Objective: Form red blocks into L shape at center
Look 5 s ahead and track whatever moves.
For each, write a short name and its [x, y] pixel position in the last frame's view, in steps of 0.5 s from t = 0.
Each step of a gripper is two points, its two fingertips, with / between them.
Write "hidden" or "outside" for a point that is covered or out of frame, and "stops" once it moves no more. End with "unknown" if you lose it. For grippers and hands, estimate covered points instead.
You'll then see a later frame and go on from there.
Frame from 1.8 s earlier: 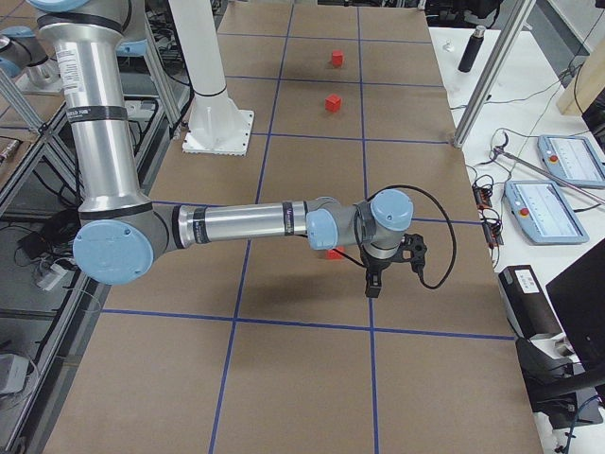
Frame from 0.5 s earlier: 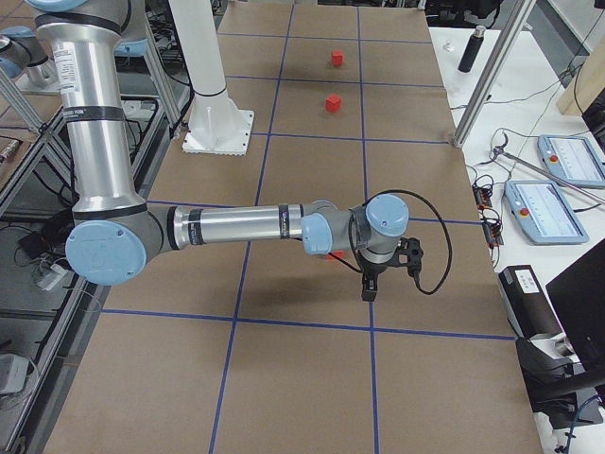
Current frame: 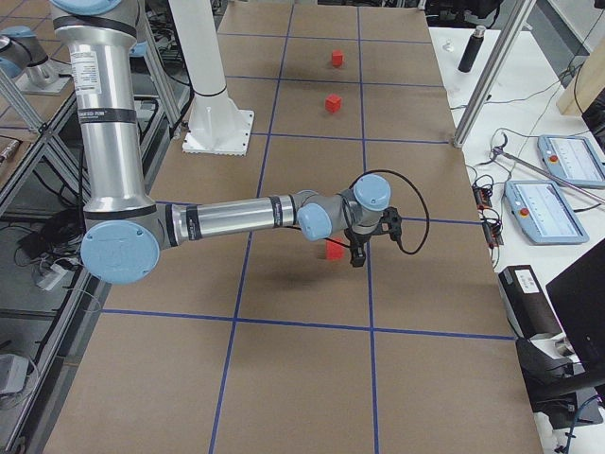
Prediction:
red block: [334, 250] [334, 250] [334, 249] [337, 238] [340, 226] [341, 212] [334, 175] [327, 138] [323, 129] [320, 132] [319, 134]
robot's right gripper: [350, 234]/[354, 262] [335, 221]/[338, 246] [332, 226]/[335, 250] [332, 237]/[335, 260] [335, 240]/[337, 254] [342, 203]/[344, 217] [337, 146]/[336, 158] [328, 119]/[326, 129] [325, 121]/[323, 130] [321, 126]/[319, 134] [319, 128]/[317, 136]

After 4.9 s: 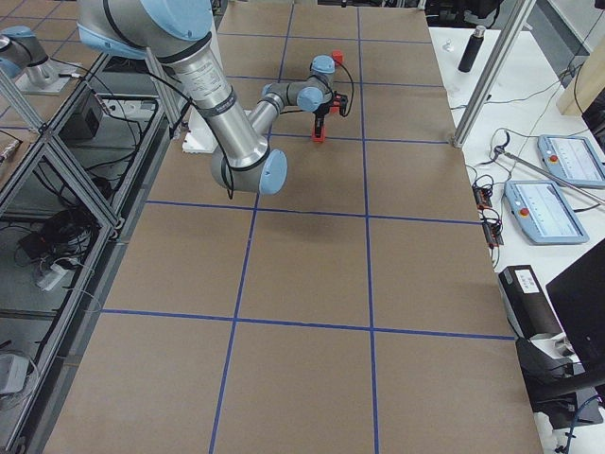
robot's left gripper: outside/[342, 6] outside/[342, 6] [342, 1]/[342, 9] [344, 14]/[344, 20] [345, 46]/[346, 53] [340, 71]/[334, 78] [334, 84]/[325, 91] [335, 91]/[325, 100] [337, 96]/[328, 104] [336, 99]/[331, 105] [338, 100]/[336, 107]
robot's right gripper: [319, 127]/[318, 136] [319, 127]/[318, 136] [320, 121]/[319, 136] [328, 127]/[326, 144] [335, 153]/[335, 172] [336, 165]/[336, 183] [337, 168]/[337, 187] stops

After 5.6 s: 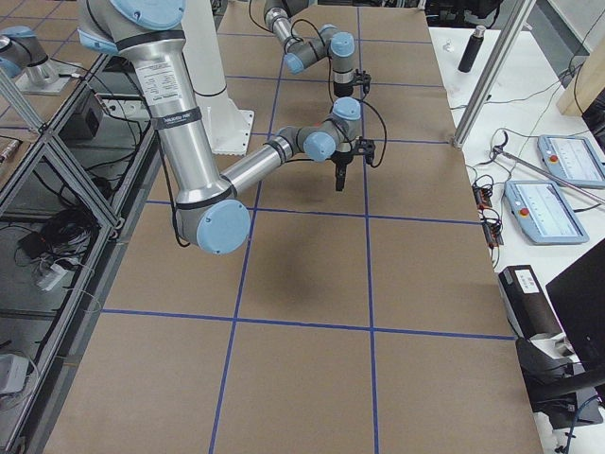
robot's left gripper: [342, 115]/[341, 123] [335, 122]/[334, 130] [333, 123]/[332, 132] [332, 123]/[331, 132] [331, 124]/[330, 132] [330, 125]/[329, 133] [328, 125]/[328, 133] [328, 125]/[327, 134] [327, 121]/[325, 134] [328, 102]/[325, 113] [334, 66]/[332, 77]

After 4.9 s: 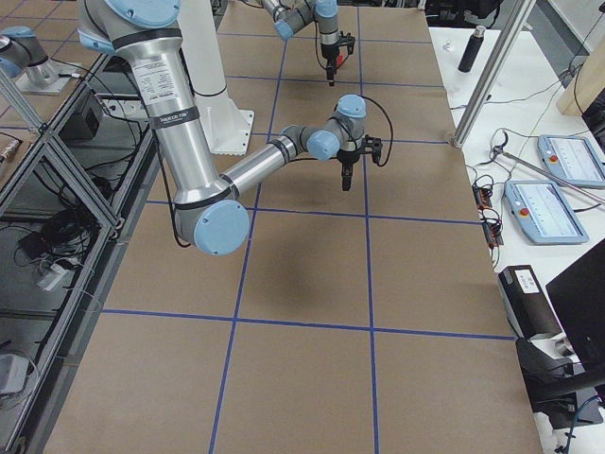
red block: [337, 59] [337, 59] [337, 59] [337, 59] [337, 59] [337, 59] [339, 62] [342, 65] [345, 70] [340, 89] [338, 98]
robot's left gripper: [332, 74]/[330, 85] [338, 43]/[337, 54] [339, 41]/[340, 51] [338, 45]/[340, 54] [338, 47]/[341, 55] [339, 50]/[341, 56] [339, 51]/[341, 56] [341, 54]/[344, 58] [344, 65]/[351, 68] [336, 89]/[346, 92] [329, 101]/[340, 104]

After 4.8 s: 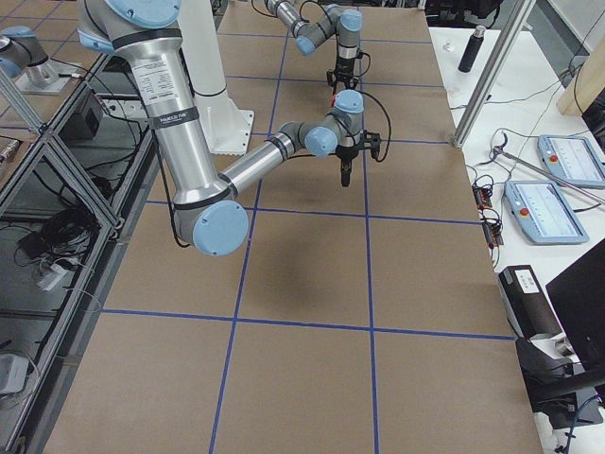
red block: [338, 98] hidden hidden hidden hidden hidden hidden [329, 116] stops
robot's left gripper: [332, 96]/[343, 99] [329, 108]/[340, 110] [328, 111]/[339, 113] [328, 111]/[339, 113] [327, 111]/[338, 113] [326, 111]/[337, 113] [323, 111]/[334, 113] stops

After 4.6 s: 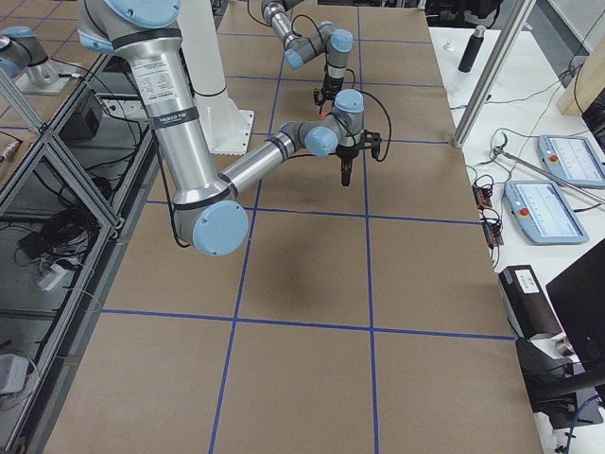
robot's left gripper: [319, 113]/[330, 115] [320, 113]/[331, 115] [320, 114]/[331, 116] [319, 115]/[330, 117] [319, 115]/[330, 117] [318, 115]/[330, 117] [315, 111]/[334, 115] [309, 101]/[329, 106] [301, 105]/[319, 111] [300, 109]/[318, 115] [301, 111]/[319, 117]

